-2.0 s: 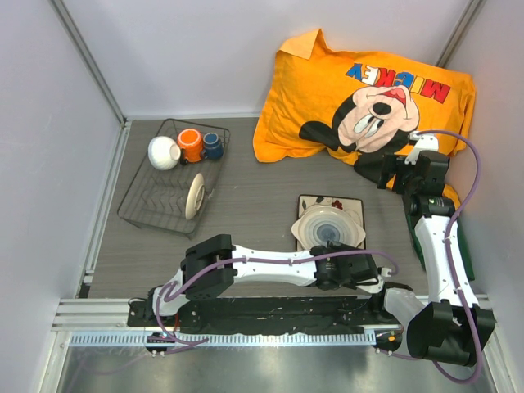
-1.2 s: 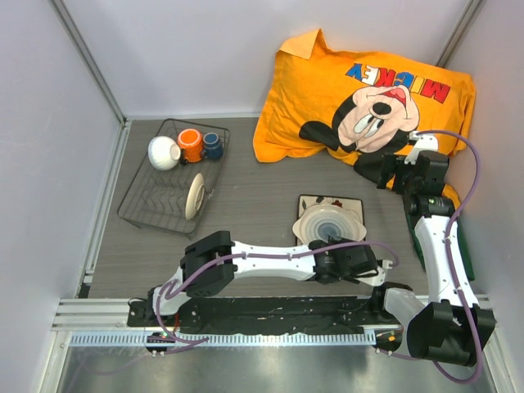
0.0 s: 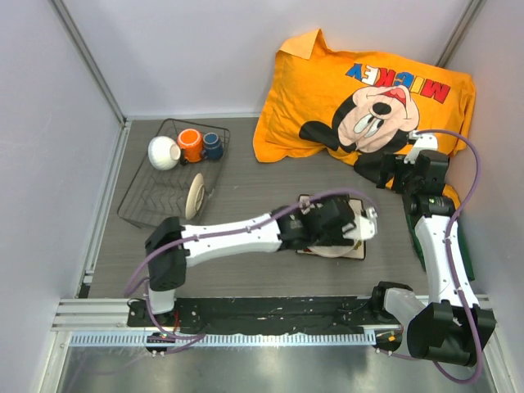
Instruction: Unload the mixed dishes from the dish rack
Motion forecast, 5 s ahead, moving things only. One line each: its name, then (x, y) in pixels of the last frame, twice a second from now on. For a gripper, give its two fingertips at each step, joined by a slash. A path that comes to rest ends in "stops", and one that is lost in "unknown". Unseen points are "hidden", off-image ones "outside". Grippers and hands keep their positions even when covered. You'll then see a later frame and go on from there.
small cream plate with dark patch: (195, 196) (195, 196) (195, 196) (195, 196) (195, 196) (195, 196) (195, 196) (194, 196) (193, 191) (193, 181) (189, 167)
robot's left gripper: (324, 199)/(328, 227) (225, 139)/(249, 159) (172, 148)/(202, 158) (175, 169)/(203, 177) (178, 178)/(204, 186) (182, 187)/(203, 193) (186, 191)/(201, 195) (195, 191)/(199, 192) (196, 187)/(200, 188) (198, 177)/(201, 178) (191, 159)/(194, 160)
robot's right gripper: (382, 174)/(413, 177) (381, 174)/(412, 177) (376, 175)/(406, 177) (372, 178)/(402, 179) (370, 179)/(400, 179) stops

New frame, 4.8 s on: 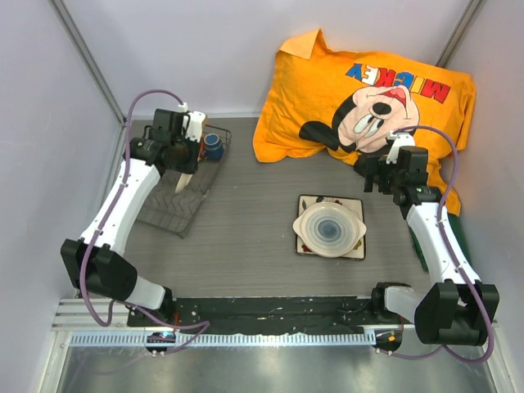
small cream plate with dark patch: (187, 171) (191, 161) hidden (277, 178) (299, 198) (318, 219) (327, 229) stops
robot's left gripper: (194, 166)/(197, 167) (196, 158)/(199, 159) (230, 166)/(232, 169) (264, 181)/(266, 184) (303, 210)/(303, 213) (324, 235)/(324, 238) (330, 242)/(329, 244) (334, 242)/(333, 247) (332, 239)/(329, 251) (329, 233)/(326, 249) (327, 229)/(324, 249)

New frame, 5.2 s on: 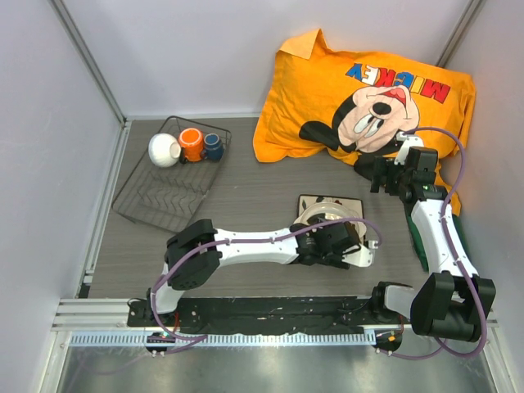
robot's left gripper: (328, 225)/(325, 248) (325, 224)/(323, 248) (325, 226)/(322, 250) (325, 215)/(324, 242) (269, 149)/(284, 175) (191, 128)/(216, 141) (174, 132)/(200, 139) (185, 126)/(208, 134) (196, 130)/(215, 143) (209, 132)/(223, 150) (207, 134)/(219, 152)

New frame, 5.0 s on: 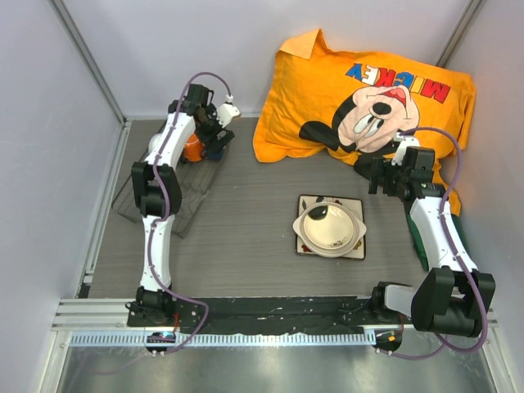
dark blue mug: (213, 147) (213, 147) (213, 147) (213, 145) (211, 141) (205, 129) (216, 130) (240, 132) (252, 133) (263, 133) (274, 140)
robot's left gripper: (207, 134)/(219, 153) (210, 138)/(220, 153) (210, 139)/(219, 153) (210, 137)/(219, 151) (207, 130)/(217, 145) (198, 117)/(211, 130) (208, 125)/(222, 132) (237, 123)/(241, 120) (249, 116)/(247, 112) (262, 130)/(261, 126) (275, 141)/(275, 138)
robot's right gripper: (372, 185)/(401, 185) (372, 185)/(401, 185) (372, 185)/(401, 185) (372, 185)/(401, 185) (372, 185)/(401, 185) (369, 185)/(398, 185) (353, 180)/(378, 180) (319, 155)/(335, 149) (286, 140)/(298, 133) (280, 133)/(291, 125) (277, 134)/(281, 132)

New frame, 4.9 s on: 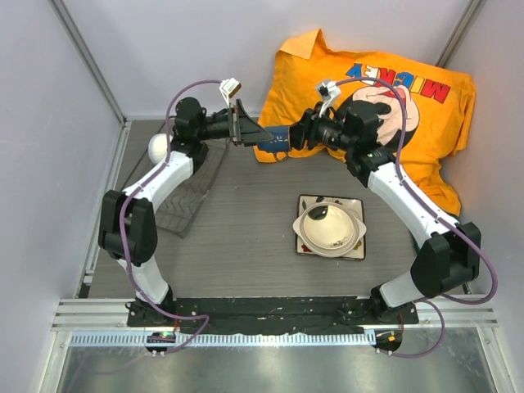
dark blue mug: (274, 139) (273, 143) (276, 143) (284, 140) (291, 137) (293, 144) (287, 165) (285, 179) (283, 188) stops
robot's left gripper: (274, 140)/(274, 137) (273, 142)/(273, 139) (268, 143)/(268, 140) (262, 140)/(262, 137) (248, 134)/(251, 129) (218, 135)/(237, 137) (195, 147)/(219, 154) (187, 150)/(211, 160) stops
robot's right gripper: (277, 135)/(284, 130) (278, 137)/(279, 136) (280, 139)/(281, 138) (283, 139)/(285, 138) (296, 136)/(298, 135) (306, 144)/(308, 143) (294, 161)/(296, 160) (292, 179)/(293, 178) (289, 184)/(290, 182) (288, 185)/(290, 183) (285, 187)/(293, 180)

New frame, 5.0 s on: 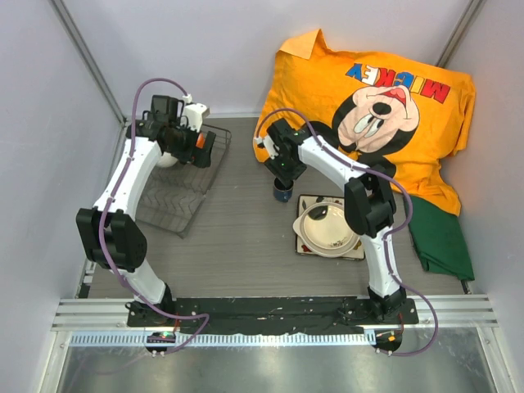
white cup: (165, 151) (165, 151) (165, 151) (165, 151) (161, 157) stops
robot's left gripper: (186, 153)/(210, 164) (181, 139)/(205, 152) (181, 134)/(202, 148) (178, 132)/(200, 145) (179, 154)/(200, 166) (178, 147)/(199, 158) (175, 149)/(194, 158) (179, 150)/(193, 158) (182, 151)/(191, 156) (186, 154)/(194, 158) (185, 154)/(193, 159)
robot's right gripper: (285, 187)/(293, 179) (285, 168)/(302, 153) (292, 179)/(310, 164) (295, 184)/(313, 168) (295, 185)/(313, 169) (297, 192)/(314, 176) (297, 192)/(314, 176) (297, 193)/(314, 177) (299, 195)/(315, 180) stops

